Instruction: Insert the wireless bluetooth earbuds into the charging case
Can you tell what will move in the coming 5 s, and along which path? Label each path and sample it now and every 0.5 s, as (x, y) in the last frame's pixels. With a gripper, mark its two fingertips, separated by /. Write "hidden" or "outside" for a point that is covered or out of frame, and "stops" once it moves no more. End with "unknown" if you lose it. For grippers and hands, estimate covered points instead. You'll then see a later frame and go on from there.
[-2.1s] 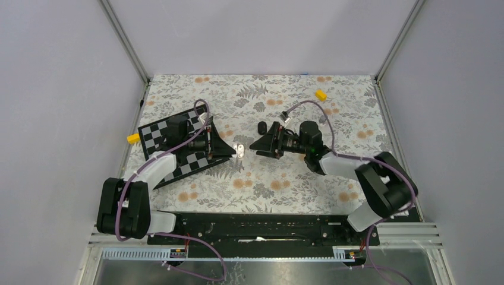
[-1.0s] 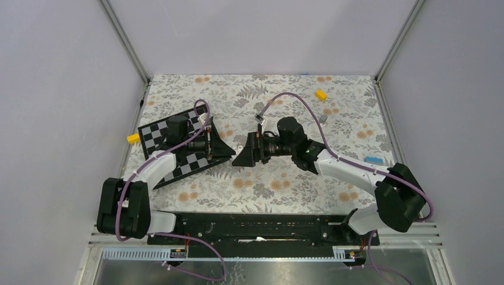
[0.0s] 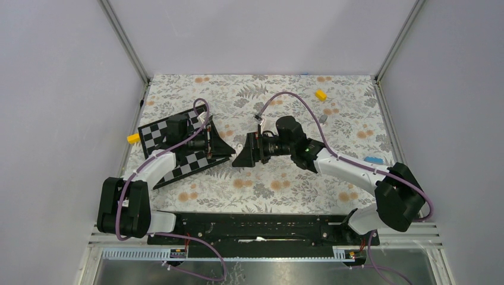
robot's right gripper: (232, 164)/(243, 160) (231, 163)/(241, 158) (230, 161)/(239, 156) (230, 159)/(241, 154) (229, 155)/(241, 150) (236, 159)/(247, 154) (232, 162)/(244, 158) (229, 158)/(241, 153) (228, 155)/(241, 151) (235, 157)/(246, 153) (238, 154)/(246, 151)

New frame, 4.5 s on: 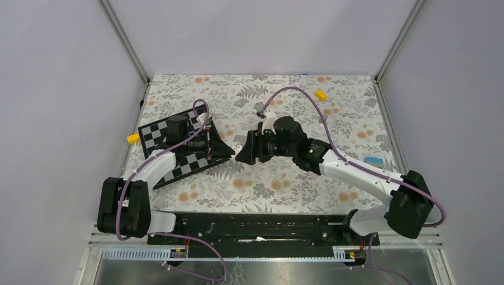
robot's right gripper: (236, 158)/(247, 154) (237, 154)/(246, 151) (239, 155)/(245, 153) (239, 153)/(242, 152) (239, 155)/(241, 153) (238, 157)/(241, 152) (237, 164)/(246, 151) (240, 159)/(253, 144) (242, 157)/(256, 143) (242, 156)/(256, 142) (247, 151)/(261, 138)

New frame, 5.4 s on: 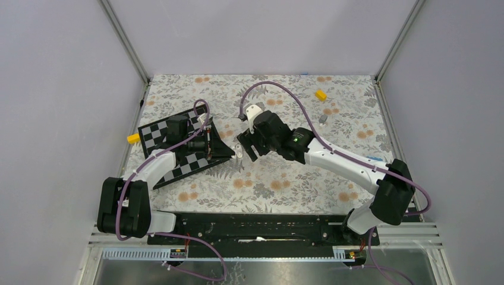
white charging case: (239, 152) (238, 156) (240, 160) (242, 157) (245, 157) (247, 157) (247, 157) (247, 157) (251, 152) (257, 145) (259, 141)
white earbud: (320, 124) hidden hidden (320, 124) hidden (320, 124) (320, 124) (314, 126) (292, 128) (263, 130) (259, 130)
robot's left gripper: (234, 155)/(235, 153) (233, 155)/(234, 153) (235, 163)/(237, 162) (238, 161)/(240, 159) (241, 159)/(243, 158) (241, 160)/(244, 158) (242, 160)/(244, 159) (242, 160)/(244, 159) (246, 157)/(249, 156) (252, 148)/(254, 147) (254, 144)/(256, 142)
robot's right gripper: (247, 150)/(262, 138) (266, 130)/(285, 128) (290, 120)/(301, 122) (314, 120)/(324, 122) (319, 127)/(325, 127) (319, 122)/(323, 122) (319, 123)/(322, 123) (314, 126)/(317, 126) (293, 127)/(295, 129) (261, 125)/(262, 126) (258, 124)/(258, 125)

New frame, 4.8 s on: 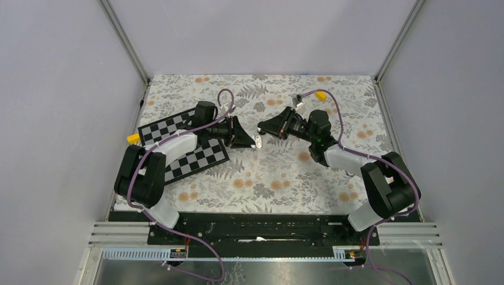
robot's right gripper: (258, 125)/(259, 126) (257, 126)/(258, 127) (257, 127)/(258, 129) (257, 129)/(258, 130) (257, 130)/(258, 132) (257, 132)/(259, 134) (257, 132)/(263, 137) (255, 125)/(263, 129) stops

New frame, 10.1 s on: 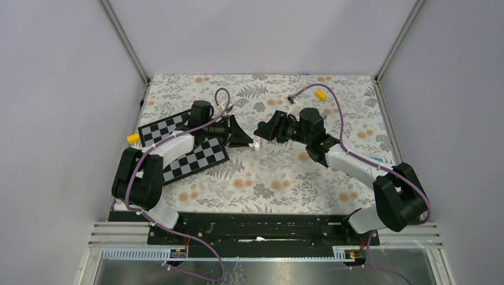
robot's right gripper: (254, 132)/(262, 133) (254, 132)/(261, 133) (254, 133)/(260, 133) (253, 136)/(259, 136) (264, 137)/(270, 136) (258, 126)/(266, 124) (257, 136)/(264, 134) (256, 137)/(260, 135) stops

